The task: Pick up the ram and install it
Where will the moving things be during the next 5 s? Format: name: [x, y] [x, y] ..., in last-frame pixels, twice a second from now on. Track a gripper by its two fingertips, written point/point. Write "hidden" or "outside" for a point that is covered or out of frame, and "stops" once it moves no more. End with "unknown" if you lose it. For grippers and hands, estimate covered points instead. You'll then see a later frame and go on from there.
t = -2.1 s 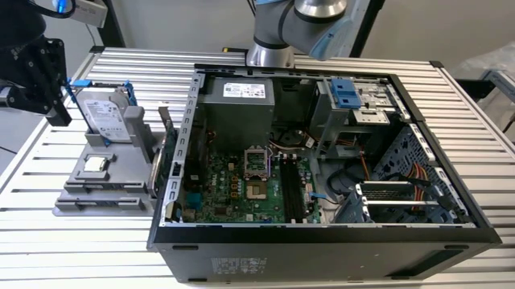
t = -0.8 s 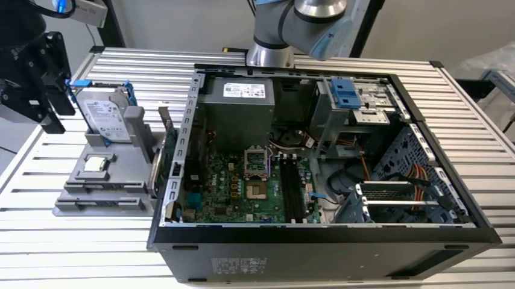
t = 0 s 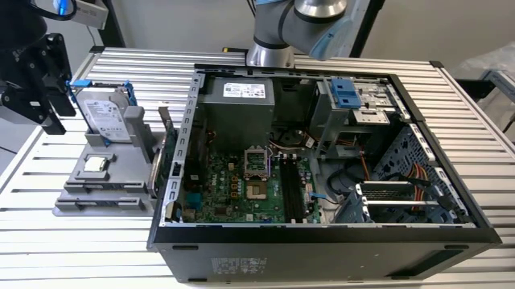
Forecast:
gripper: [70, 95]/[43, 140] [70, 96]/[44, 141] [72, 98]/[46, 143] [74, 102]/[48, 146] [75, 105]/[51, 150] [77, 108]/[53, 152] [78, 110]/[55, 154] [78, 110]/[55, 154] [79, 111]/[55, 155] [80, 112]/[57, 157] [81, 114]/[58, 158]

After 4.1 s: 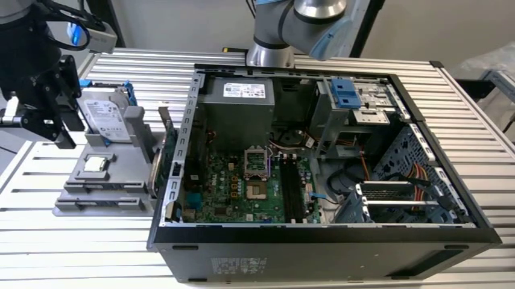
gripper: [79, 111]/[56, 155] [80, 113]/[57, 157] [81, 115]/[58, 159] [83, 117]/[60, 161] [84, 120]/[62, 164] [84, 120]/[62, 164] [84, 120]/[63, 164] [85, 121]/[63, 165] stops

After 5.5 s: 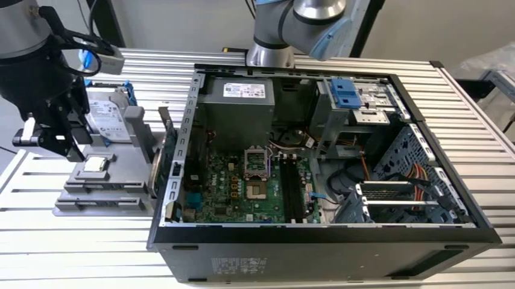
gripper: [87, 126]/[67, 169] [89, 128]/[68, 171] [89, 129]/[69, 172] [91, 132]/[71, 175] [92, 135]/[73, 178] [93, 136]/[74, 179] stops

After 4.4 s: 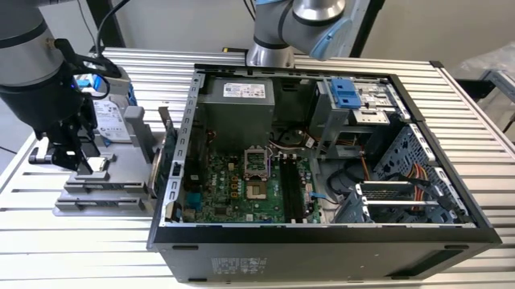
gripper: [94, 139]/[76, 182] [95, 139]/[76, 182] [95, 140]/[77, 183] [95, 140]/[77, 183] [96, 141]/[77, 184] [96, 141]/[78, 184] [96, 142]/[78, 185] [97, 143]/[79, 186] [98, 145]/[81, 188] stops

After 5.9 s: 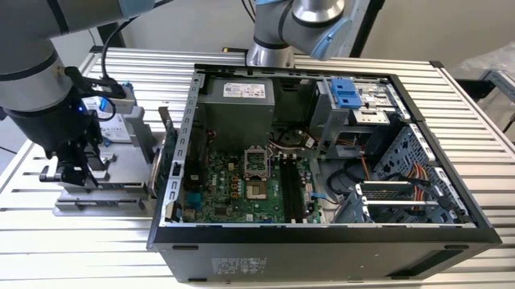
gripper: [99, 153]/[83, 196] [100, 155]/[84, 198] [101, 157]/[84, 200] [101, 158]/[84, 201] [101, 159]/[84, 202] [101, 159]/[85, 203] [101, 160]/[85, 203] [101, 162]/[85, 206] [100, 166]/[84, 211] [100, 171]/[83, 216] [100, 172]/[84, 217]

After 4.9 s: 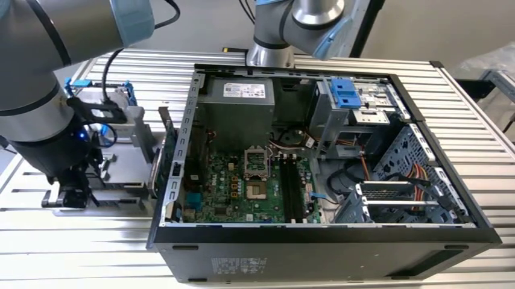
gripper: [100, 172]/[84, 217] [102, 173]/[86, 217] [103, 174]/[87, 217] [105, 175]/[87, 218] [107, 177]/[89, 220] [108, 179]/[91, 221] [109, 180]/[91, 222] [109, 180]/[92, 223] [106, 196]/[99, 211] [104, 204]/[104, 204] [104, 204]/[104, 204]

